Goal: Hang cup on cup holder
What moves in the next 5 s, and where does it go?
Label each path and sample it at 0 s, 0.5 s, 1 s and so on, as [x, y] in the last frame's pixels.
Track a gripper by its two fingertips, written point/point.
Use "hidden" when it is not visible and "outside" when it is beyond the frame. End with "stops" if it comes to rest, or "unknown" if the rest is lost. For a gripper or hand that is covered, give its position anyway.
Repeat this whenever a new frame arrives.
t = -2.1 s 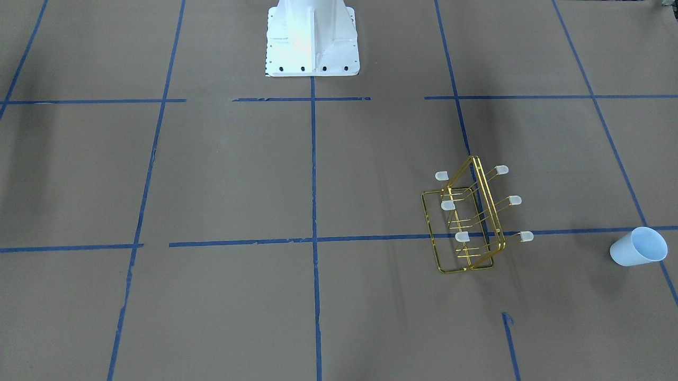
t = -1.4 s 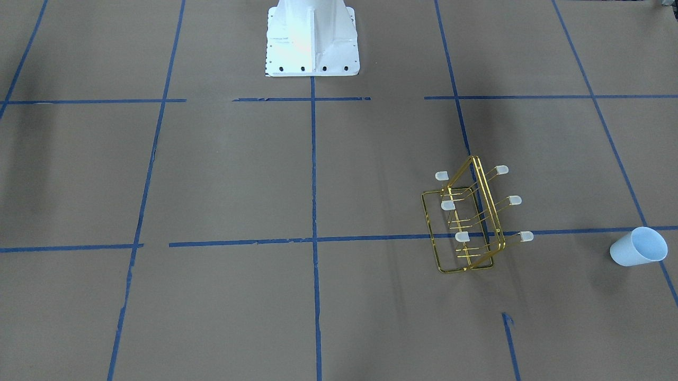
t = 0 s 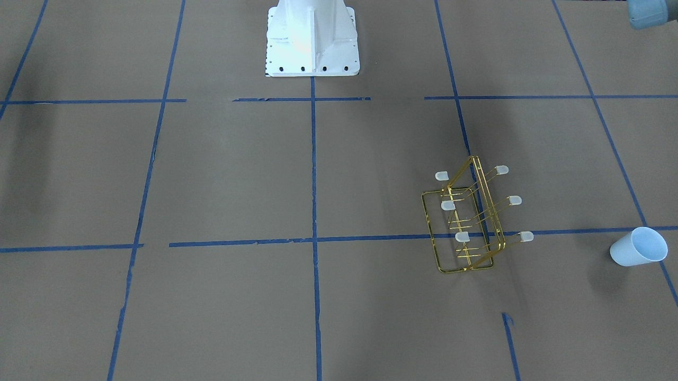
robot's left gripper: outside outside/[658, 184] outside/[654, 207] [669, 196]/[651, 221] [660, 202]/[643, 227] [648, 207]/[630, 232] [641, 215]/[622, 240] [614, 216]/[593, 239] [626, 216]/[607, 240] [639, 218]/[621, 242] [641, 221]/[623, 246]

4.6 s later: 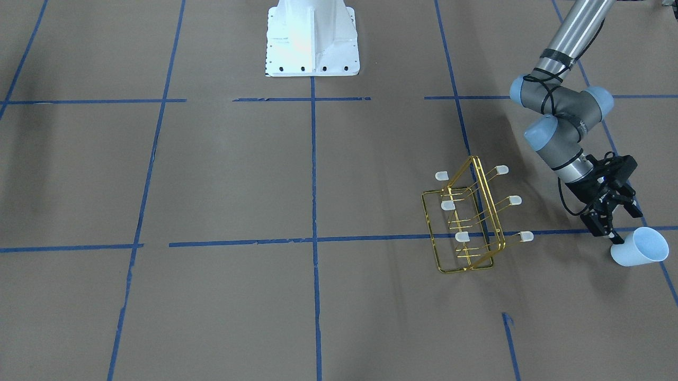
light blue cup: [640, 247] [641, 247] [642, 247] [644, 246] [646, 246] [648, 246] [654, 246] [659, 247] [665, 238] [672, 230] [671, 210]
robot's left gripper: [640, 218]/[621, 243] [639, 222]/[622, 248] [637, 228]/[619, 254] [645, 229]/[628, 255] [653, 234]/[635, 261] [656, 236]/[638, 263] [662, 238]/[645, 263] [673, 244]/[657, 265] outside outside outside

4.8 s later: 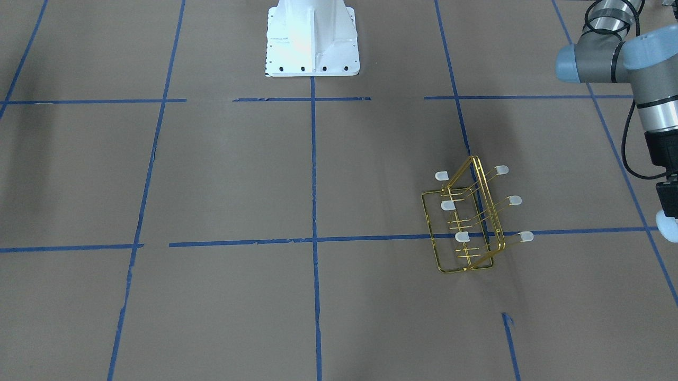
light blue cup: [676, 225] [665, 191] [653, 157] [645, 136] [637, 119] [621, 106] [596, 105] [570, 118] [545, 130] [524, 135] [517, 138]
robot's left gripper: outside outside [652, 178]/[676, 164] [628, 150]/[673, 133] [605, 133]/[659, 125] [592, 111]/[644, 113] [570, 106]/[615, 114] [563, 116]/[603, 125] [528, 132]/[562, 140] [505, 140]/[537, 147] [495, 141]/[527, 148]

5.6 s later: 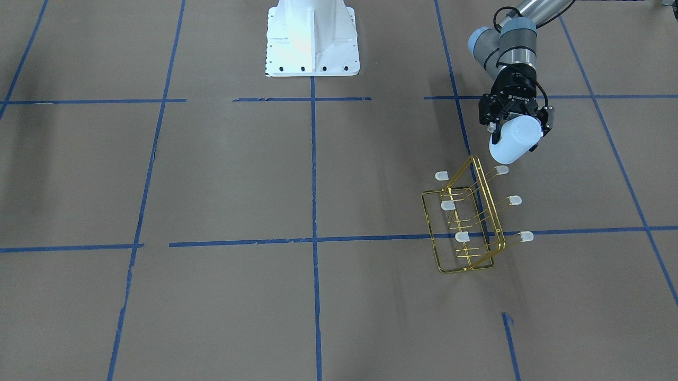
light blue cup: [516, 140] [515, 147] [514, 153] [513, 157] [511, 161] [508, 165] [503, 171] [497, 177] stops
robot's left gripper: [497, 143]/[530, 150] [496, 152]/[530, 158] [496, 158]/[530, 163] [494, 165]/[527, 171] [491, 168]/[525, 173] [491, 169]/[525, 174] [486, 165]/[528, 172] [486, 162]/[532, 170] [489, 149]/[539, 159] [500, 127]/[559, 130] [524, 129]/[586, 115]

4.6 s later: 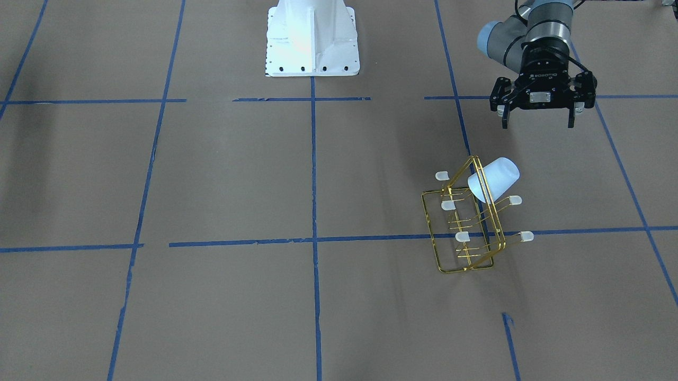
robot's left gripper: [506, 127]/[566, 125] [529, 130]/[590, 112] [557, 135]/[611, 103] [631, 146]/[670, 105] outside outside outside outside outside outside outside

